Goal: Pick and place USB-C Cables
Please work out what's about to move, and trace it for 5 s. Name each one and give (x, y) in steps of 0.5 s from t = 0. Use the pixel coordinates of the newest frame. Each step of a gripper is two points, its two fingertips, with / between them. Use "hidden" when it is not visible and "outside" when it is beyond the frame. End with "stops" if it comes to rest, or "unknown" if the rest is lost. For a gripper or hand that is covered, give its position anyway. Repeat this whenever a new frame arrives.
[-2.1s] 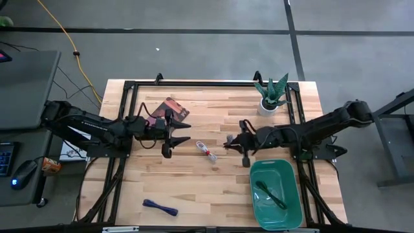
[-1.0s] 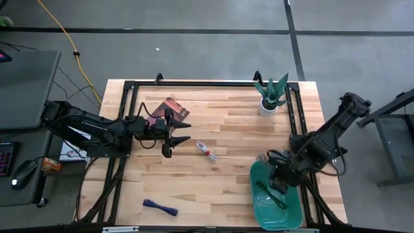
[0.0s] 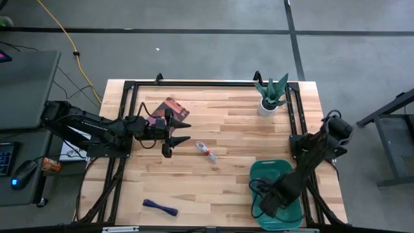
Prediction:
robot's right gripper: (275, 199)/(275, 198) (277, 199)/(277, 199) (275, 199)/(276, 199) (274, 200)/(277, 197) (270, 200)/(274, 191) (248, 178)/(250, 167) (237, 142)/(241, 132) (217, 142)/(219, 131) (215, 144)/(215, 133) stops

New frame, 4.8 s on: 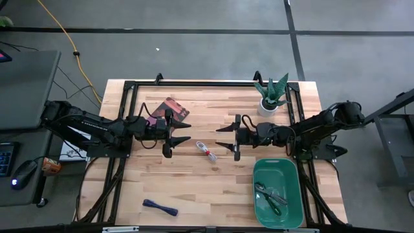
white cable with red tie: (206, 151) (206, 151) (206, 151) (205, 151) (201, 149) (197, 141) (199, 124) (202, 125) (203, 126) (206, 128) (209, 128)
robot's left gripper: (191, 127)/(191, 137) (200, 137)/(199, 146) (208, 146)/(206, 154) (207, 150)/(204, 158) (203, 146)/(202, 153) (198, 139)/(198, 140) (201, 126)/(201, 126) (204, 126)/(204, 127) (204, 129)/(204, 129) (208, 130)/(208, 131) (209, 132)/(209, 132)
robot's right gripper: (215, 142)/(216, 131) (217, 143)/(217, 132) (222, 147)/(221, 136) (222, 148)/(221, 137) (222, 148)/(221, 137) (223, 149)/(221, 138) (218, 141)/(218, 131) (212, 134)/(213, 124) (206, 132)/(208, 121) (204, 130)/(207, 118) (205, 126)/(207, 120)

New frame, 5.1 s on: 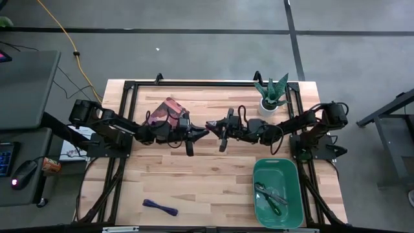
white cable with red tie: (209, 127) (212, 127) (226, 131) (238, 135) (238, 143) (238, 143) (238, 144) (238, 144) (238, 144) (239, 147) (253, 168)
robot's left gripper: (209, 132)/(209, 132) (204, 128)/(205, 134) (193, 125)/(194, 134) (184, 124)/(184, 134) stops
robot's right gripper: (205, 124)/(206, 122) (208, 123)/(209, 123) (222, 129)/(222, 128) (233, 136)/(233, 135) (233, 142)/(233, 142) (233, 142)/(233, 142) (233, 142)/(233, 142) (233, 143)/(233, 143) (233, 143)/(233, 143) (233, 146)/(233, 146) (244, 167)/(244, 166)

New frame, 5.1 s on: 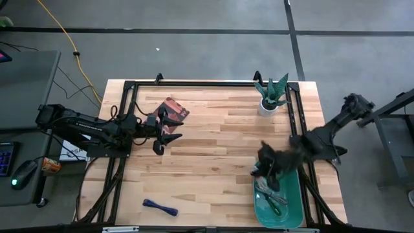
white cable with red tie: (256, 173) (263, 183) (270, 192) (276, 199) stops
robot's right gripper: (250, 173)/(250, 173) (271, 190)/(271, 190) (269, 192)/(269, 192) (267, 193)/(267, 192) (267, 192)/(268, 190) (269, 196)/(272, 188) (269, 190)/(272, 181) (263, 172)/(267, 162) (246, 154)/(250, 145) (230, 149)/(230, 140) (231, 147)/(231, 137)

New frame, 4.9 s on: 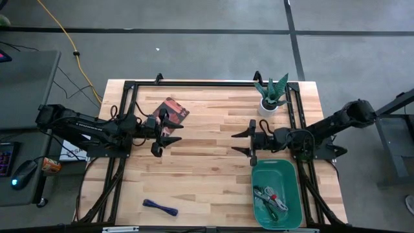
dark blue coiled cable: (160, 207) (160, 207) (160, 207) (160, 207) (160, 207) (160, 207) (160, 207) (162, 205) (183, 177) (199, 144) (201, 142)
robot's left gripper: (183, 128)/(182, 138) (184, 129)/(182, 139) (184, 130)/(183, 140) (180, 154)/(177, 164) (167, 179)/(163, 190) (162, 200)/(159, 211) (161, 203)/(158, 213) (159, 203)/(158, 205) (180, 177)/(180, 177) (200, 145)/(200, 145) (202, 144)/(202, 144)

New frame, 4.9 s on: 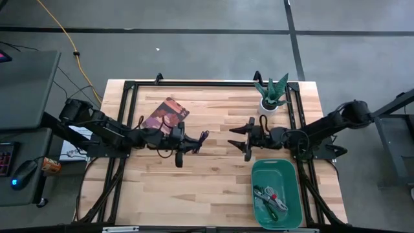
dark blue coiled cable: (201, 142) (201, 142) (203, 144) (205, 145) (208, 145) (222, 139) (243, 137) (255, 151) (264, 173) (269, 189) (269, 192)
robot's left gripper: (202, 145)/(202, 145) (202, 144)/(202, 144) (203, 147)/(203, 147) (210, 149)/(210, 149) (209, 147)/(209, 148) (203, 142)/(203, 149) (178, 125)/(178, 134) stops
robot's right gripper: (228, 141)/(229, 131) (211, 146)/(213, 133) (204, 143)/(206, 130) (203, 145)/(204, 132) (203, 141)/(203, 138) (210, 136)/(210, 136) (244, 133)/(244, 133) (250, 151)/(250, 151) (266, 169)/(266, 169) (267, 188)/(267, 188) (266, 191)/(266, 190)

